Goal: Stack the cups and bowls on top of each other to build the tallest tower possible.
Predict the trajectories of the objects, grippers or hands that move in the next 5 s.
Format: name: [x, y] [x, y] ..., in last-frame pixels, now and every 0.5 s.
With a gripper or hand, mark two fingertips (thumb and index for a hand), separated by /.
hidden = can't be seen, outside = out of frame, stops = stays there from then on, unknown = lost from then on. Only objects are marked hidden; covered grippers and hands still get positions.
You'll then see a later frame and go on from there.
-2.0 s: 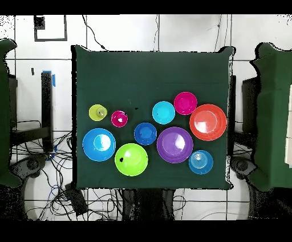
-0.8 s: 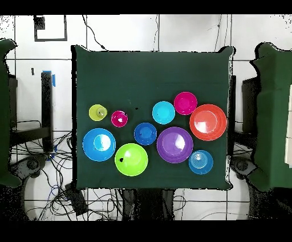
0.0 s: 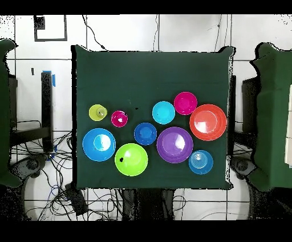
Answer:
red and black five-fingered robot hand: outside outside outside outside [37, 216]/[30, 210] [41, 211]/[34, 207] [45, 209]/[38, 205] [47, 206]/[41, 203] [49, 205]/[44, 201] stops
gripper: [6, 221]/[17, 218] [6, 221]/[17, 218] [6, 218]/[18, 215] [10, 216]/[21, 213] [14, 214]/[24, 211] [19, 211]/[29, 208] [24, 209]/[34, 207] [28, 206]/[37, 203] [32, 203]/[41, 201] [32, 205]/[41, 203] [36, 205]/[45, 202]

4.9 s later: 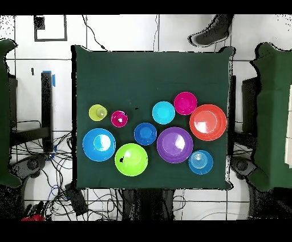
red and black five-fingered robot hand: [49, 205]/[42, 201] [52, 203]/[45, 199] [54, 200]/[49, 196] [57, 196]/[51, 193] [60, 192]/[54, 189] [65, 189]/[59, 186] [74, 189]/[68, 185] [79, 192]/[72, 188] [82, 194]/[75, 190] [84, 195]/[78, 192] [89, 196]/[83, 195]
gripper: [35, 205]/[44, 203] [40, 202]/[48, 200] [42, 200]/[50, 197] [45, 196]/[53, 194] [49, 192]/[57, 190] [53, 188]/[61, 186] [61, 189]/[69, 187] [66, 192]/[74, 191] [70, 195]/[78, 193] [73, 197]/[81, 195] [78, 199]/[86, 197]

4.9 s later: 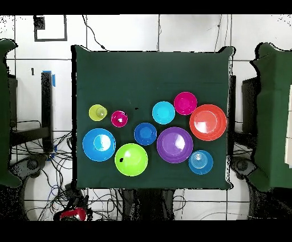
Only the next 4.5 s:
red and black five-fingered robot hand: [88, 196]/[82, 195] [94, 197]/[88, 196] [99, 199]/[94, 199] [101, 201]/[96, 201] [104, 201]/[100, 201] [108, 201]/[104, 200] [113, 200]/[108, 199] [115, 200]/[111, 199] stops
gripper: [77, 198]/[84, 196] [84, 198]/[91, 197] [89, 201]/[96, 199] [91, 203]/[98, 201] [96, 204]/[102, 202] [100, 201]/[106, 200] [106, 200]/[111, 199] [109, 200]/[115, 199] stops

